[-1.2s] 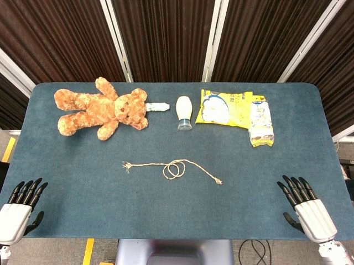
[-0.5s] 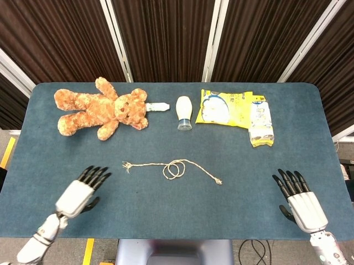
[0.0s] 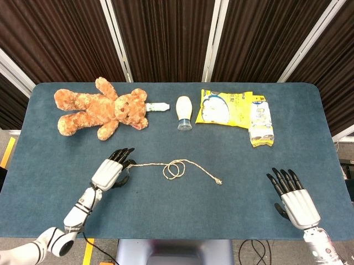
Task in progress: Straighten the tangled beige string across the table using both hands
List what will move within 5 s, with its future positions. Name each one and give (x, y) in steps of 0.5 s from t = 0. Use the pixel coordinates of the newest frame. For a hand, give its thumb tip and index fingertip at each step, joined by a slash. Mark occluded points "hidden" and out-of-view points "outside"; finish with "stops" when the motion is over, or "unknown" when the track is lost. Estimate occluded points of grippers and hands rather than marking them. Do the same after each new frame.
beige string: (174, 168) (174, 168) (174, 168) (174, 168) (173, 169) (169, 169) (166, 169) (166, 169) (165, 168) (165, 168) (170, 167)
left robot hand: (128, 177)/(135, 163) (130, 168)/(133, 162) (131, 167)/(132, 163) (129, 168)/(131, 165) (125, 169)/(127, 165) (115, 169)/(117, 165) (111, 167)/(113, 163) (110, 166)/(112, 163) (109, 166)/(111, 162) (106, 164)/(108, 161) (93, 167)/(95, 163)
right robot hand: (275, 204)/(267, 174) (278, 205)/(270, 176) (278, 204)/(270, 174) (278, 204)/(269, 174) (262, 202)/(250, 173) (227, 195)/(221, 180) (218, 185)/(215, 174) (217, 182)/(215, 175) (217, 181)/(215, 176) (224, 177)/(221, 172) (250, 168)/(249, 163)

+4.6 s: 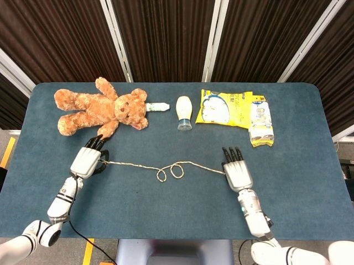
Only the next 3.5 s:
beige string: (165, 168) (171, 167) (176, 169) (177, 172) (178, 173) stops
left robot hand: (105, 164)/(107, 160) (90, 168)/(92, 164) (79, 173)/(81, 169) (76, 173)/(78, 169) (74, 173)/(75, 169) (72, 172)/(74, 159) (63, 180)/(64, 152) (53, 190)/(52, 160)
right robot hand: (226, 175)/(223, 170) (257, 166)/(255, 161) (278, 168)/(277, 164) (280, 171)/(279, 167) (281, 174)/(280, 169) (282, 178)/(279, 163) (284, 186)/(280, 155) (285, 190)/(283, 159)

